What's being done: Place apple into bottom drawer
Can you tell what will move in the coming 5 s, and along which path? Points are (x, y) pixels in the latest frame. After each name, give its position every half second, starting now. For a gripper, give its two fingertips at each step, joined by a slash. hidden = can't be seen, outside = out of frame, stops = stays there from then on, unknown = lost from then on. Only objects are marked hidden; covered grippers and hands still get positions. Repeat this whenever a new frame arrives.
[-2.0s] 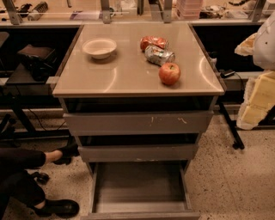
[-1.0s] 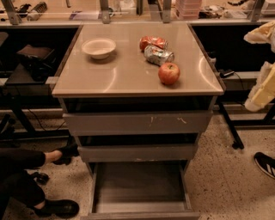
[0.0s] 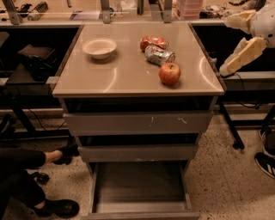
gripper: (223, 72)/(225, 22) (216, 72)/(221, 24) (197, 68)/(208, 24) (189, 65)/(203, 22) (181, 67)/(197, 25) (173, 78)/(188, 41) (169, 85)/(180, 51) (168, 86)/(179, 53) (167, 88)/(179, 57) (166, 88)/(177, 60) (165, 86)/(174, 61)

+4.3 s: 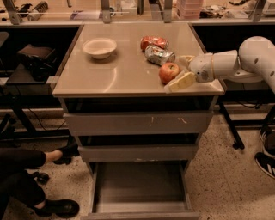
red apple: (170, 73) (169, 74) (169, 74) (170, 75) (175, 78) (181, 90) (181, 98) (177, 110) (174, 131) (172, 146) (171, 152)
gripper: (166, 89)/(178, 59) (165, 86)/(175, 61) (164, 84)/(172, 63) (164, 83)/(172, 65) (168, 87)/(177, 67) (172, 100)/(183, 80) (172, 108)/(183, 88) (168, 120)/(180, 101) (165, 138)/(178, 122) (163, 151)/(177, 139) (162, 157)/(177, 146)

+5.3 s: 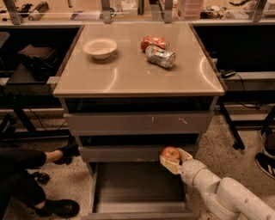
red apple: (171, 156) (171, 162) (171, 168) (167, 174) (163, 180) (160, 185) (159, 186) (159, 187) (159, 190) stops
gripper: (161, 159)/(177, 150) (161, 165)/(177, 156) (162, 171)/(177, 162) (158, 177)/(173, 169) (155, 183)/(170, 176) (152, 188)/(167, 181) (151, 189)/(166, 182) (151, 191)/(166, 183) (151, 192)/(165, 186) (150, 194)/(165, 188) (150, 194)/(165, 188)

